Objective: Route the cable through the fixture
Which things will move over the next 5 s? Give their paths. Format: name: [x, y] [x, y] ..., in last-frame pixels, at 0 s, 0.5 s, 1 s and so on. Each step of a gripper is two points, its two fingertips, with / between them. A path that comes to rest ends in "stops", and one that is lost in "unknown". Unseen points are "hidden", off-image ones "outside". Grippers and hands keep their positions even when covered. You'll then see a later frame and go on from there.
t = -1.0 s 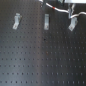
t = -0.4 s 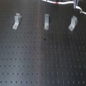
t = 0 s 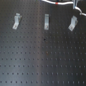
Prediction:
white cable with red marker: [67, 3] [67, 3] [68, 3] [68, 4] [69, 4] [71, 4] [74, 3] [74, 4] [73, 4] [72, 4] [67, 2]
robot gripper: [74, 9]/[76, 8] [73, 9]/[75, 8] [72, 8]/[73, 8] [71, 8]/[73, 9] [70, 9]/[72, 9] [73, 9]/[75, 10] [77, 9]/[79, 9] [78, 9]/[80, 9] [78, 9]/[80, 9] [75, 9]/[77, 8] [68, 7]/[70, 7]

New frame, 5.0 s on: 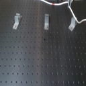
white cable with red marker: [67, 2] [67, 4] [66, 6] [66, 7] [66, 7] [68, 7] [68, 7] [67, 6] [67, 5] stops
robot gripper: [68, 7]/[70, 7] [68, 9]/[70, 9] [68, 12]/[70, 12] [69, 13]/[70, 13] [70, 13]/[72, 13] [73, 13]/[75, 13] [72, 13]/[74, 12] [71, 12]/[73, 12] [69, 10]/[70, 10] [67, 10]/[69, 10] [68, 11]/[69, 11]

